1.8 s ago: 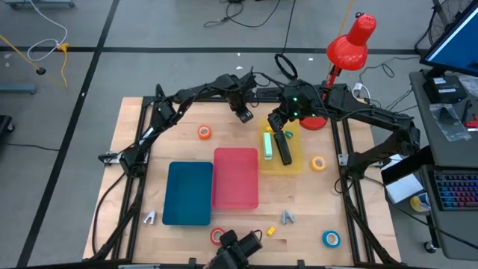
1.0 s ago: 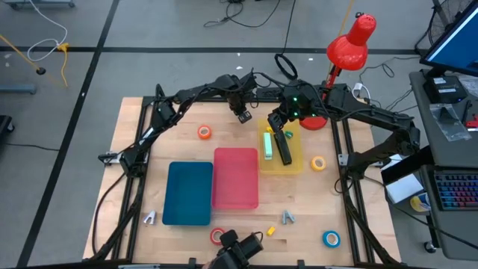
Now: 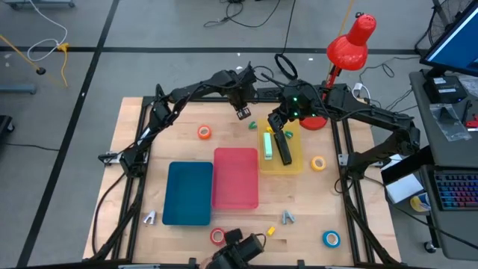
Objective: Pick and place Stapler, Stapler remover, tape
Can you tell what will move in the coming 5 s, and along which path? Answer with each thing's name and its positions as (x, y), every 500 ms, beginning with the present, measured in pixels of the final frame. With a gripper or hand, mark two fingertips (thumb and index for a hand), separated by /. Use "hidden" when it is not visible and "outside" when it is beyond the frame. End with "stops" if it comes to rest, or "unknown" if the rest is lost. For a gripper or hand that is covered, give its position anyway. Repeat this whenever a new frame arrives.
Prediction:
hand on the left: (223, 265)/(217, 256) outside outside (226, 261)/(223, 250) (224, 256)/(226, 244) (229, 262)/(230, 252) (231, 265)/(236, 255) (230, 267)/(238, 256) (229, 267)/(235, 258) stops
robot's left gripper: (243, 107)/(243, 108) (248, 117)/(250, 122) (249, 117)/(253, 125) (246, 113)/(246, 121) (245, 113)/(243, 119) (251, 119)/(249, 124) (253, 121)/(251, 126) stops

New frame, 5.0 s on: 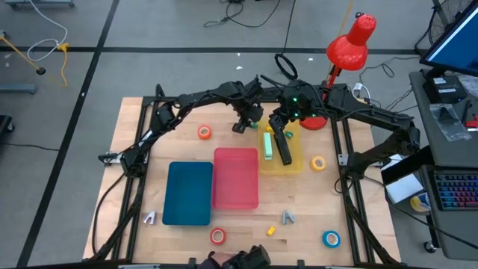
hand on the left: (230, 264)/(234, 254) (225, 262)/(225, 252) (213, 262)/(209, 251) (196, 261)/(189, 248) (188, 260)/(180, 247) (188, 260)/(180, 248) (193, 263)/(183, 252) (198, 266)/(187, 257) stops
robot's left gripper: (255, 122)/(252, 127) (253, 121)/(250, 126) (234, 111)/(235, 116) (228, 99)/(228, 101) (224, 92)/(224, 95) (226, 90)/(225, 93) (227, 91)/(227, 95) (231, 96)/(230, 99) stops
robot's right gripper: (269, 117)/(273, 113) (269, 117)/(273, 113) (267, 108)/(271, 105) (257, 108)/(261, 104) (242, 106)/(244, 101) (252, 118)/(254, 115) (253, 116)/(255, 112) (251, 118)/(253, 114) (254, 124)/(255, 119) (257, 125)/(258, 120) (258, 124)/(260, 119)

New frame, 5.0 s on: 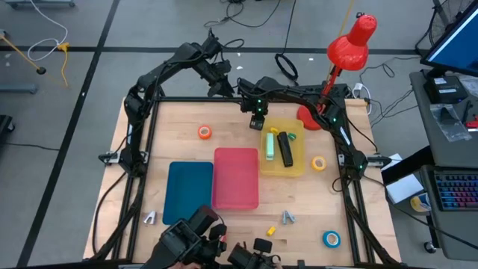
robot's right gripper: (258, 124)/(260, 119) (260, 126)/(261, 121) (252, 122)/(253, 117) (252, 119)/(252, 114) (246, 118)/(249, 114) (242, 122)/(250, 116) (244, 122)/(254, 116) (245, 128)/(256, 124) (242, 127)/(252, 124) (241, 125)/(249, 123) (246, 123)/(248, 123)

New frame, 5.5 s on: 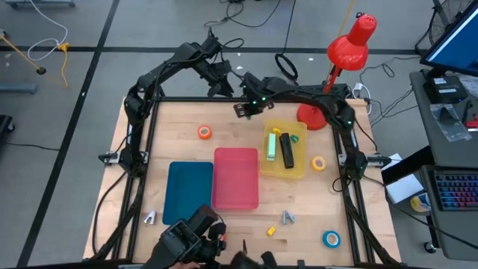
green staple remover: (249, 117) hidden hidden hidden (284, 132) (281, 131) stops
hand on the left: (199, 265)/(188, 257) (199, 264)/(194, 256) outside outside (183, 267)/(175, 259) (183, 267)/(175, 259) (183, 267)/(175, 259) (182, 267)/(174, 260) (179, 267)/(170, 257) (171, 265)/(161, 252) (162, 262)/(151, 249)
robot's left gripper: (233, 94)/(232, 97) (235, 96)/(234, 100) (237, 99)/(236, 103) (235, 101)/(232, 104) (226, 100)/(222, 103) (226, 101)/(222, 104) (225, 101)/(222, 104) (225, 102)/(221, 105) (223, 105)/(220, 109) (219, 91)/(216, 94) (212, 84)/(208, 88)
robot's right gripper: (245, 116)/(247, 115) (274, 124)/(276, 123) (276, 132)/(280, 129) (282, 133)/(289, 128) (310, 136)/(314, 134) (303, 130)/(303, 130) (299, 128)/(299, 128) (306, 125)/(306, 125) (323, 148)/(323, 148) (326, 153)/(326, 153) (310, 154)/(310, 154)

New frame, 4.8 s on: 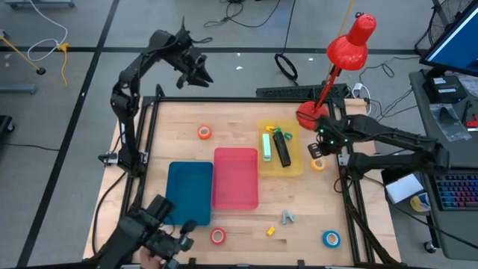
robot's left gripper: (213, 83)/(210, 87) (212, 96)/(207, 102) (198, 133)/(191, 137) (201, 151)/(194, 156) (209, 135)/(210, 141) (188, 136)/(189, 142) (181, 140)/(182, 147) stops
robot's right gripper: (320, 153)/(320, 153) (298, 160)/(298, 160) (276, 178)/(276, 178) (266, 189)/(266, 189) (266, 188)/(266, 188) (266, 191)/(266, 191) (275, 207)/(275, 207) (273, 221)/(273, 221) (269, 232)/(269, 232) (272, 231)/(272, 231) (272, 233)/(271, 228)

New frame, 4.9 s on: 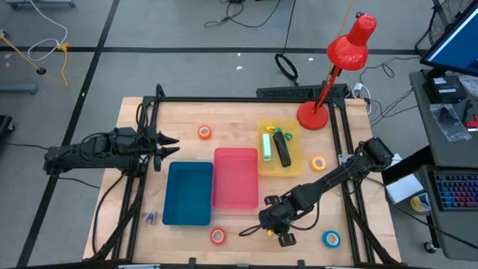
robot's right gripper: (272, 232)/(271, 229) (277, 234)/(272, 224) (275, 235)/(268, 226) (272, 234)/(266, 226) (269, 230)/(267, 228) (275, 223)/(273, 220) (272, 156)/(274, 153) (277, 160)/(279, 158) (276, 166)/(278, 164) (275, 166)/(279, 163) (278, 180)/(282, 177)

